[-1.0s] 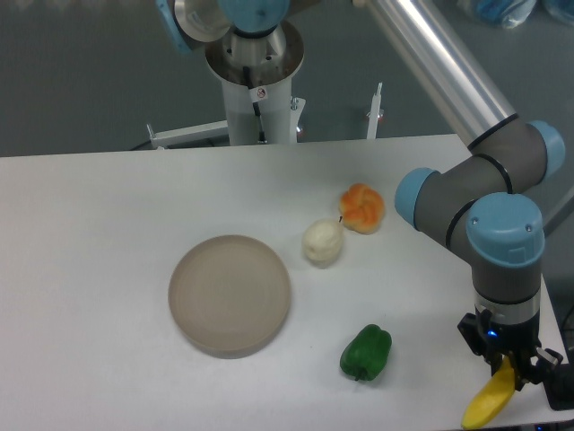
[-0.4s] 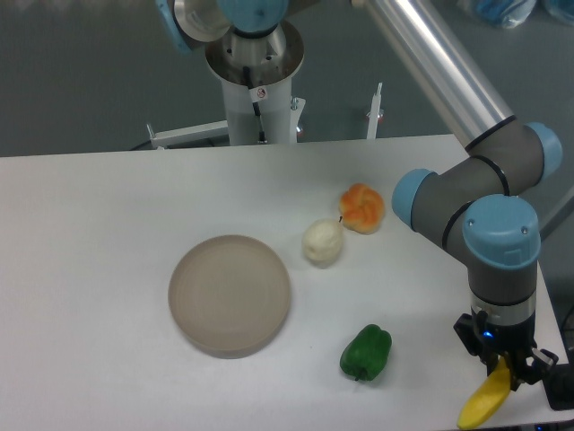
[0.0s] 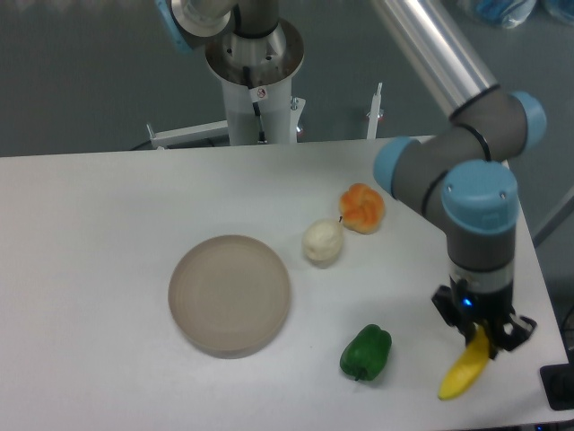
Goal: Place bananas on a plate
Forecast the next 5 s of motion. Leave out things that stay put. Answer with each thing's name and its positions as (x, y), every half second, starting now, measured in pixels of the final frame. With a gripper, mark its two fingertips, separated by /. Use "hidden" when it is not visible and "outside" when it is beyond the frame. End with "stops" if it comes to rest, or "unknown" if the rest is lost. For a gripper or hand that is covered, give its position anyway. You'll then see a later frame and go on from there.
yellow banana: (479, 342) (398, 295) (293, 297) (254, 285) (241, 284) (239, 286) (238, 288) stops
gripper: (486, 352)/(481, 350) (402, 296)/(397, 294) (297, 299)/(292, 299) (256, 284)/(252, 283) (249, 285)/(245, 284) (247, 288)/(242, 286) (248, 291)/(241, 289) (270, 297)/(225, 284) (303, 305)/(254, 294) (382, 305)/(329, 291) (441, 292)/(390, 270)

